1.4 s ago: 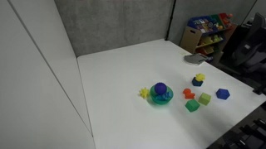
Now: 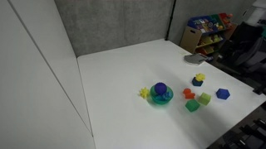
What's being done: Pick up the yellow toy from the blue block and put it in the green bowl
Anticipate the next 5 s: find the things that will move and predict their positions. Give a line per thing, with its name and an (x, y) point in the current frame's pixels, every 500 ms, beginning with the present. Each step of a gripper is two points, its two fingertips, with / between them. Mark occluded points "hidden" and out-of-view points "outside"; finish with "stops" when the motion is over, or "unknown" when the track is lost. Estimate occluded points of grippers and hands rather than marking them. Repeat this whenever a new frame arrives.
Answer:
yellow toy animal: (200, 77) (200, 77) (200, 77) (200, 77) (200, 77) (200, 77) (200, 76) (196, 70) (191, 75) (185, 87) (181, 92)
gripper: (233, 61)/(219, 63) (220, 65)/(206, 66) (213, 65)/(199, 64) (212, 67)/(199, 66) (211, 76)/(198, 74) (207, 79)/(194, 77) (203, 80)/(195, 80) (199, 73)/(192, 72) (191, 75)/(185, 75) (187, 89)/(180, 90) (187, 97)/(180, 99)

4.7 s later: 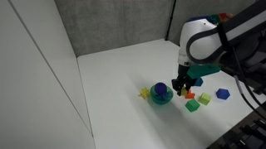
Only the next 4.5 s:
yellow toy animal: (184, 91) (179, 93) (175, 96) (171, 98) (169, 99) stops
gripper: (187, 93)/(180, 95) (186, 97)/(179, 100) (180, 99)/(174, 102) (176, 98)/(170, 101) (177, 94)/(168, 98) (180, 86)/(168, 91) (187, 72)/(174, 76) (201, 58)/(187, 61) (218, 50)/(204, 53) (237, 41)/(222, 44)

